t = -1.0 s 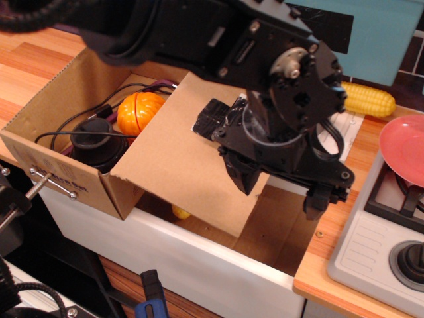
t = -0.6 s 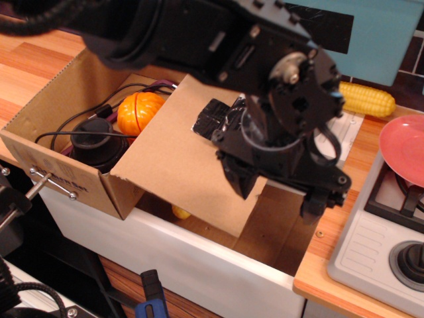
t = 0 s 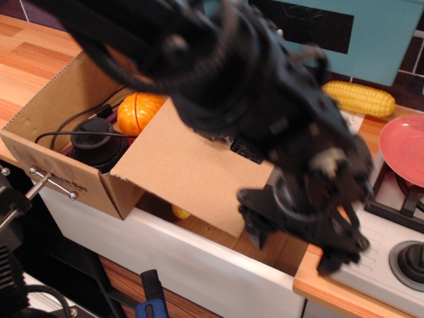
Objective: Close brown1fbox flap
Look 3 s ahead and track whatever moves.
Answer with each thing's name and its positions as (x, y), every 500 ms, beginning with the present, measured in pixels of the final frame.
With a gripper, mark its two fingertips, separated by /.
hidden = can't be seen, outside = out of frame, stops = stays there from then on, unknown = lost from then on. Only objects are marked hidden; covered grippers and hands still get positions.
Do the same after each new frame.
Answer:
brown cardboard box flap: (203, 146) (203, 146) (203, 146) (199, 131) (193, 109) (177, 94) (151, 83)
brown cardboard box: (109, 126) (109, 126) (109, 126) (105, 122) (103, 119) (105, 119) (113, 119)
black robot gripper: (260, 248)/(323, 274) (260, 263)/(319, 292) (247, 258)/(303, 292) (236, 237)/(290, 274) (225, 207)/(278, 248) (189, 153)/(241, 202) (133, 73)/(178, 130)

